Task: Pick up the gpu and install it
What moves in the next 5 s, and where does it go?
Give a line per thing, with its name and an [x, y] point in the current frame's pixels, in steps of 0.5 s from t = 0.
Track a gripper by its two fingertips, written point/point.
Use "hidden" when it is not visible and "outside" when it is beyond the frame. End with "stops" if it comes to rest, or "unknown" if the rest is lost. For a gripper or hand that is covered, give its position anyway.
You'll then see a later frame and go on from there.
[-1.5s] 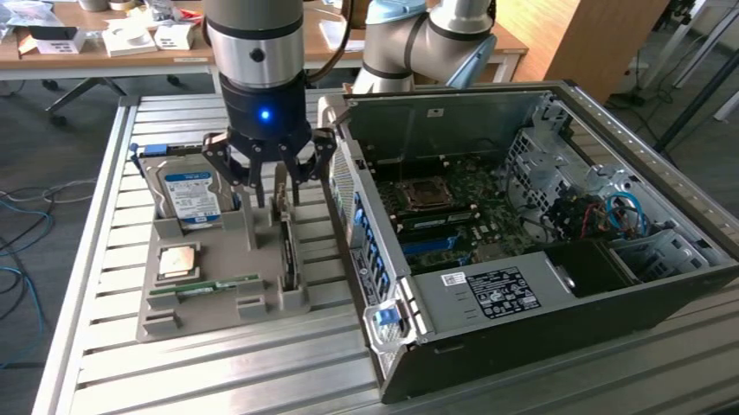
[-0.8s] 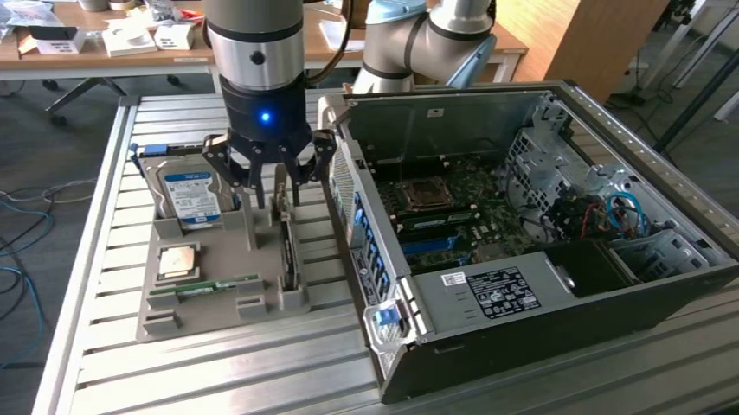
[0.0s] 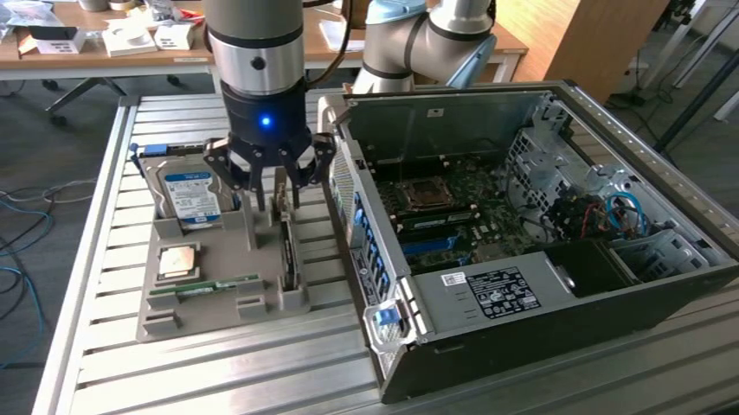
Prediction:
gripper: [295, 205]/[264, 207] [295, 207]/[264, 210] [295, 208]/[265, 211] [297, 208]/[266, 211] [299, 208]/[269, 210] [300, 208]/[269, 210] [300, 209]/[269, 212] [301, 213]/[270, 216] [301, 214]/[270, 217] [301, 216]/[270, 219] [301, 220]/[271, 223]

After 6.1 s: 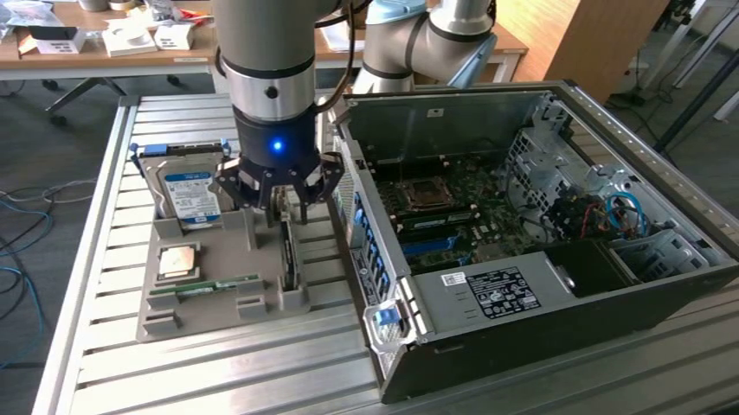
gripper: [303, 221]/[273, 224] [303, 224]/[273, 227] [303, 228]/[274, 231] [303, 229]/[274, 232] [303, 231]/[273, 234] [303, 235]/[274, 238] [303, 237]/[274, 240] stops

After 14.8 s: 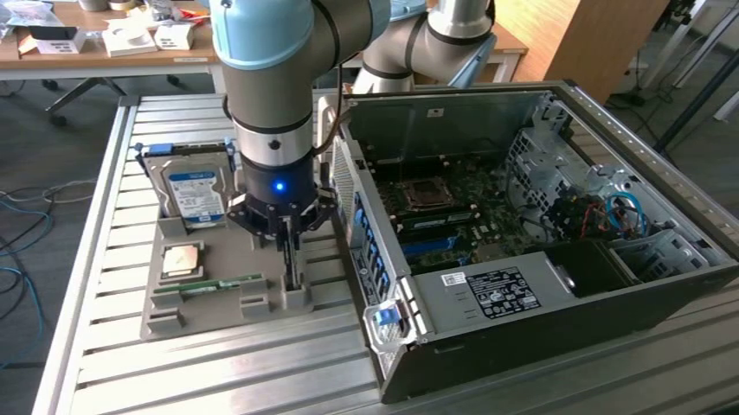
graphics card: [289, 236] [289, 234] [288, 229] [286, 222] [286, 214] [285, 206] [284, 197] [283, 186] [282, 176] [281, 165] [281, 155]
gripper: [295, 246]/[283, 248] [295, 245]/[283, 246] [295, 239]/[282, 241] [294, 232]/[281, 233] [294, 223]/[280, 225] [293, 213]/[279, 214] [293, 203]/[278, 205] [292, 193]/[277, 195] [291, 182]/[276, 183] [291, 170]/[275, 171] [290, 160]/[274, 161]

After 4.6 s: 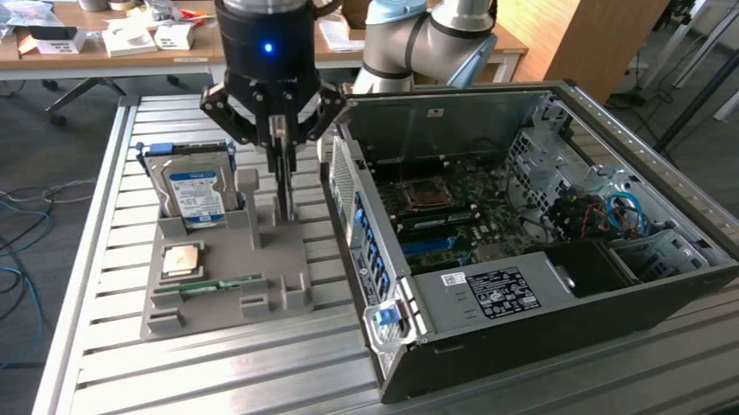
graphics card: [281, 163] [281, 153] [280, 146] [279, 138] [281, 137] [282, 136] [283, 135] [286, 134] [294, 133] [302, 132] [312, 131]
gripper: [290, 168]/[275, 169] [290, 158]/[274, 159] [289, 150]/[273, 151] [289, 144]/[273, 145] [289, 140]/[272, 141] [289, 140]/[272, 141] [289, 140]/[273, 141] [293, 140]/[277, 141] [300, 139]/[283, 140] [308, 138]/[292, 139] [317, 137]/[301, 138]

